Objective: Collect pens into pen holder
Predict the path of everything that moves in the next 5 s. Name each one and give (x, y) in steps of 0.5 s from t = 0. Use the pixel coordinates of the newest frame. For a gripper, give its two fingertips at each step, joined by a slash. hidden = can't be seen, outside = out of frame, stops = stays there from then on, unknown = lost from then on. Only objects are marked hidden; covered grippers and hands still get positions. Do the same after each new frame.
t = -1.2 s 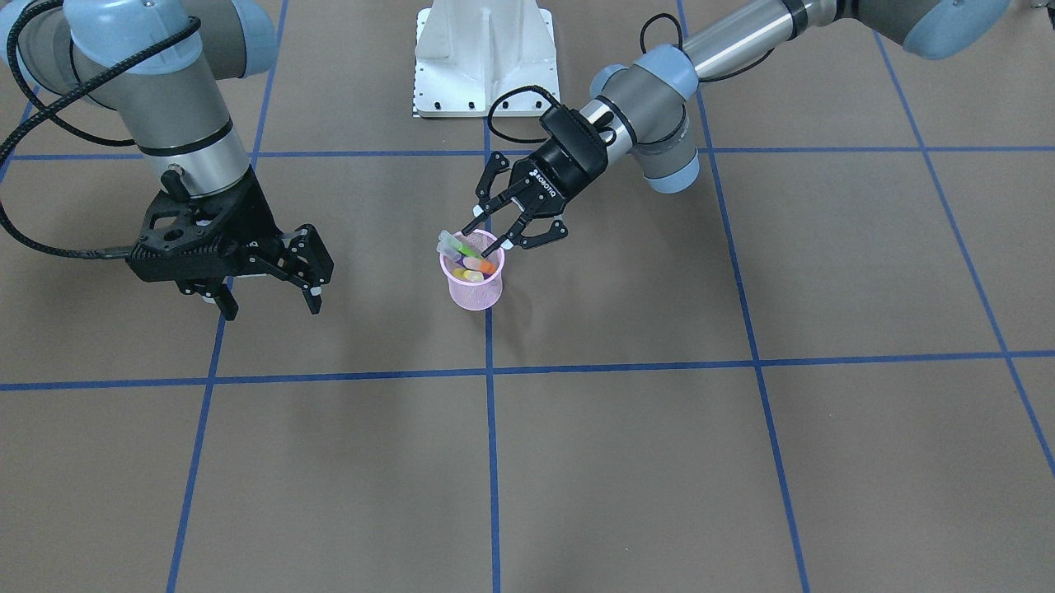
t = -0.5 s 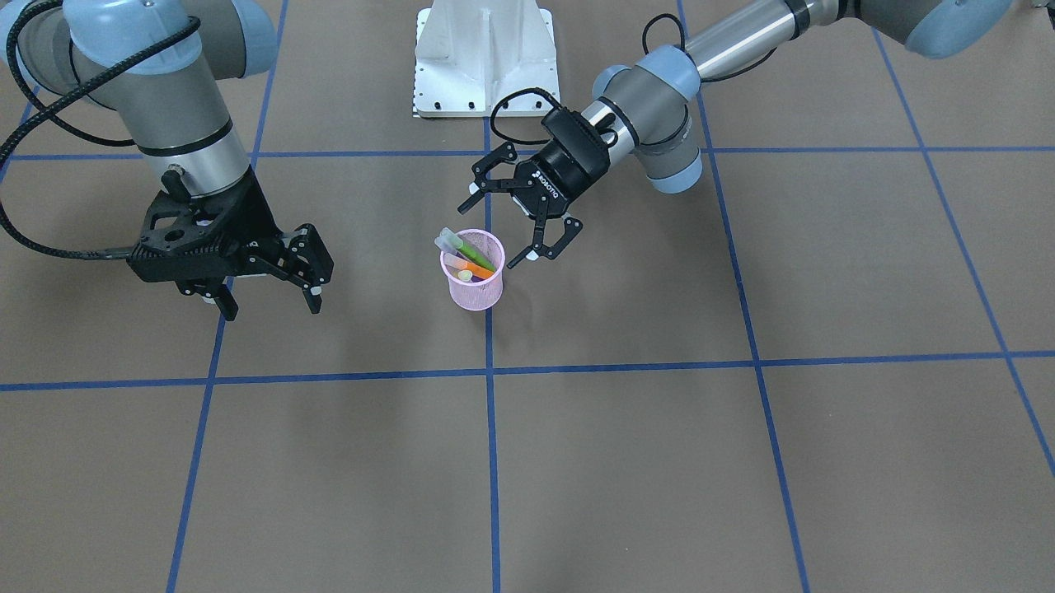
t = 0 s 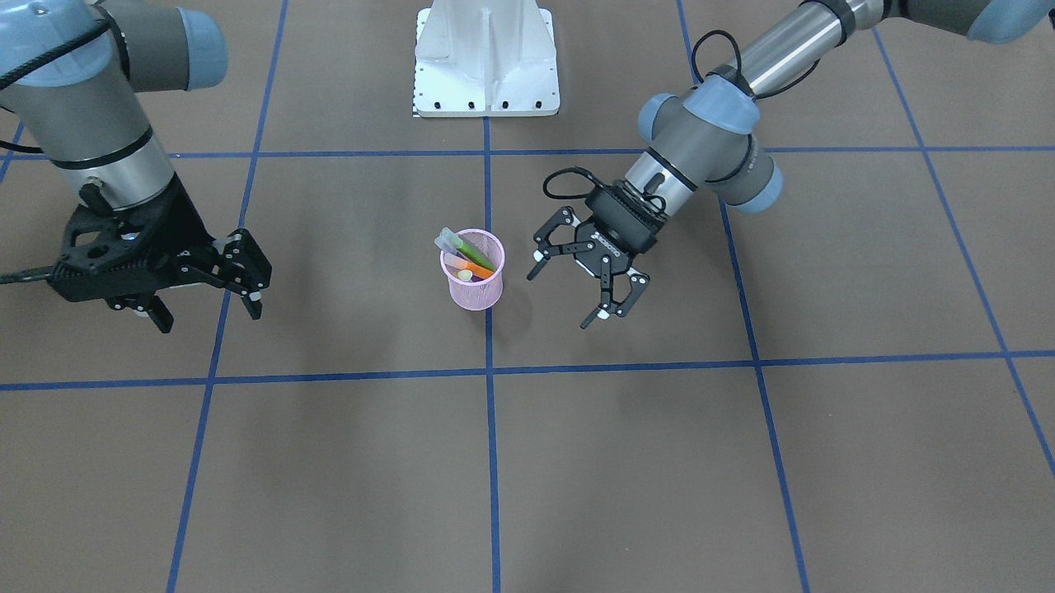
robot's left gripper: (578, 324)/(531, 280) (752, 362)/(693, 325) (976, 343)/(905, 311) outside outside outside outside outside stops
robot's right gripper: (258, 315)/(176, 328) (106, 318)/(15, 339) outside outside outside outside outside outside outside outside outside

